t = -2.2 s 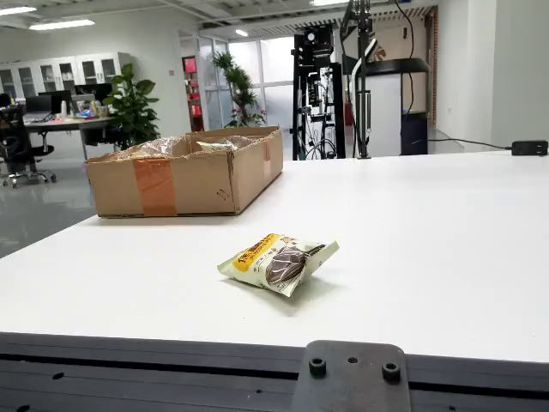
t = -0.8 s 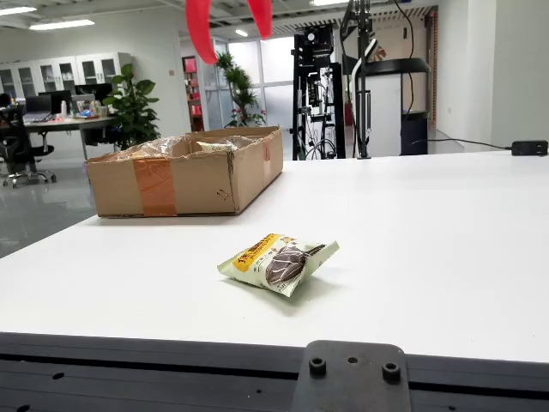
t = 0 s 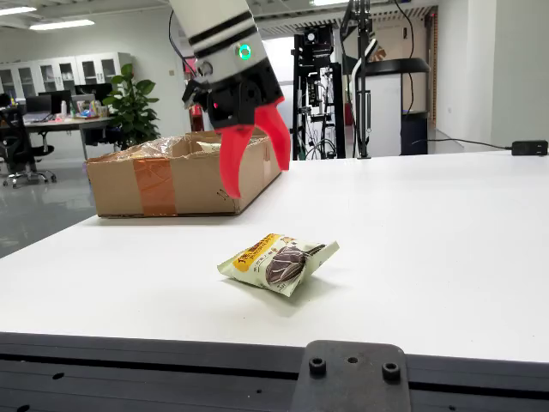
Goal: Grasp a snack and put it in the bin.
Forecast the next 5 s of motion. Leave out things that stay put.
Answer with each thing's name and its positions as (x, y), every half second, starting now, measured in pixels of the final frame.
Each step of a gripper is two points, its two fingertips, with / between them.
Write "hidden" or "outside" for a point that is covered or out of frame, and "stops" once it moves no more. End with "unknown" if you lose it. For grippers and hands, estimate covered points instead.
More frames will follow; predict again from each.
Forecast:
pale green snack bag: (277, 264) (277, 264) (277, 264) (283, 259) (288, 234) (279, 129) (255, 46) (236, 33) (220, 25) (213, 33) (210, 131)
red two-finger gripper: (236, 197)/(285, 170) (238, 235)/(287, 206) (259, 264)/(306, 231) (269, 273)/(304, 241) (277, 258)/(301, 228) (274, 151)/(291, 125) (253, 67)/(267, 41) (237, 53)/(247, 30) (223, 42)/(230, 22) (215, 48)/(222, 28) (200, 65)/(214, 43)

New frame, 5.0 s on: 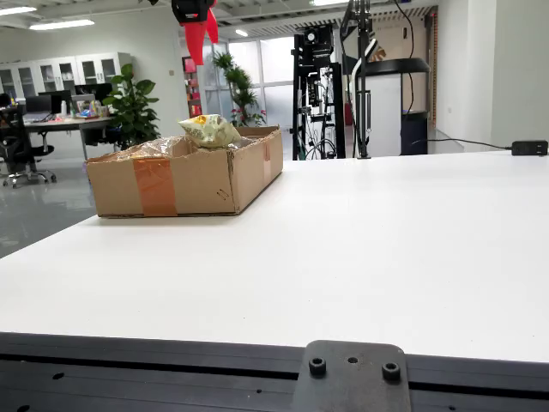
red two-finger gripper: (200, 65)/(214, 43) (221, 48)/(236, 29) (243, 31)/(257, 14) (260, 18)/(274, 3) outside outside outside outside outside outside outside

